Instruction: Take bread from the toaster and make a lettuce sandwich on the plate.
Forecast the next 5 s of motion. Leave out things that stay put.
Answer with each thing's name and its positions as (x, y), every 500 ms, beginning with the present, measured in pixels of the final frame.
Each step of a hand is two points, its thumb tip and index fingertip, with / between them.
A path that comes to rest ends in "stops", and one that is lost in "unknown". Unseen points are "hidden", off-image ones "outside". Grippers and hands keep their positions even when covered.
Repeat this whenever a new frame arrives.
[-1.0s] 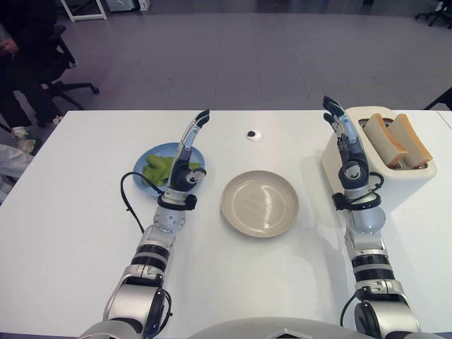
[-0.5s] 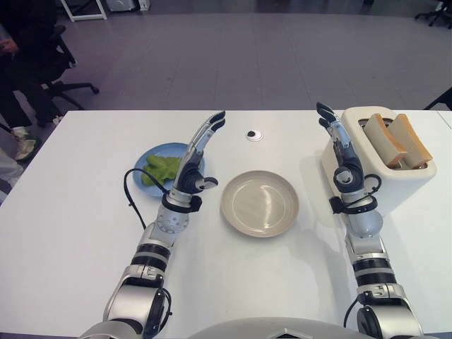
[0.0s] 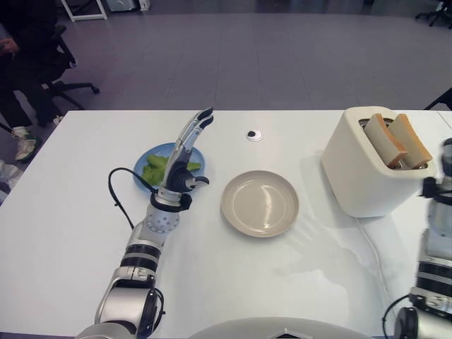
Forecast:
slice of white bread: (408, 147) (408, 147) (408, 139) (409, 132) (383, 133) (340, 142) (282, 168) (256, 210) (258, 214) stops
green lettuce leaf: (168, 169) (168, 169) (174, 169) (179, 169) (180, 160) (178, 146) (180, 133) (234, 165) (257, 206) (257, 203) (259, 203)
left robot hand: (208, 182)/(212, 119) (184, 172)/(177, 109) (180, 174)/(176, 132) (176, 176)/(175, 155) (172, 167)/(173, 153) (170, 150)/(170, 135) (170, 134)/(172, 117) (224, 163)/(228, 148) (248, 200)/(255, 187) (247, 199)/(253, 187) (252, 205)/(258, 194)
right robot hand: (447, 147)/(451, 115) (414, 166)/(426, 143) (417, 152)/(429, 135) (421, 137)/(432, 127) (398, 128)/(408, 120) (357, 122)/(365, 113) (293, 139)/(298, 129) (255, 186)/(256, 173) (295, 150)/(293, 119) (379, 128)/(389, 87) (381, 162)/(394, 132)

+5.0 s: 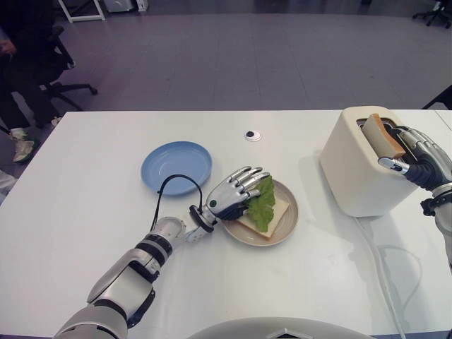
slice of white bread: (259, 213) (259, 213) (259, 213) (259, 213) (259, 213) (259, 218) (256, 220) (256, 219) (256, 195) (256, 179) (256, 179)
slice of white bread: (383, 145) (390, 130) (359, 141) (303, 169) (256, 196) (256, 199) (255, 203) (255, 200) (254, 177) (254, 163) (254, 163)
green lettuce leaf: (259, 203) (253, 199) (251, 198) (251, 199) (251, 200) (252, 202) (253, 202) (252, 201) (253, 179) (253, 165) (253, 165)
beige plate: (259, 212) (259, 212) (259, 212) (259, 212) (259, 212) (259, 213) (256, 215) (255, 215) (255, 193) (255, 177) (255, 177)
left robot hand: (252, 205)/(258, 194) (247, 214)/(257, 171) (228, 225)/(251, 165) (200, 236)/(242, 169) (190, 255)/(248, 189) (245, 253)/(269, 212) (240, 263)/(263, 228) (227, 293)/(238, 282) (232, 250)/(237, 235) (216, 208)/(230, 167) (180, 201)/(209, 131)
right robot hand: (381, 162)/(394, 132) (398, 137)/(410, 119) (373, 141)/(383, 129) (319, 166)/(327, 155) (272, 191)/(278, 182) (285, 191)/(286, 173) (327, 183)/(310, 144) (291, 260)/(279, 245) (272, 245)/(265, 237) (298, 207)/(283, 175) (346, 193)/(315, 126)

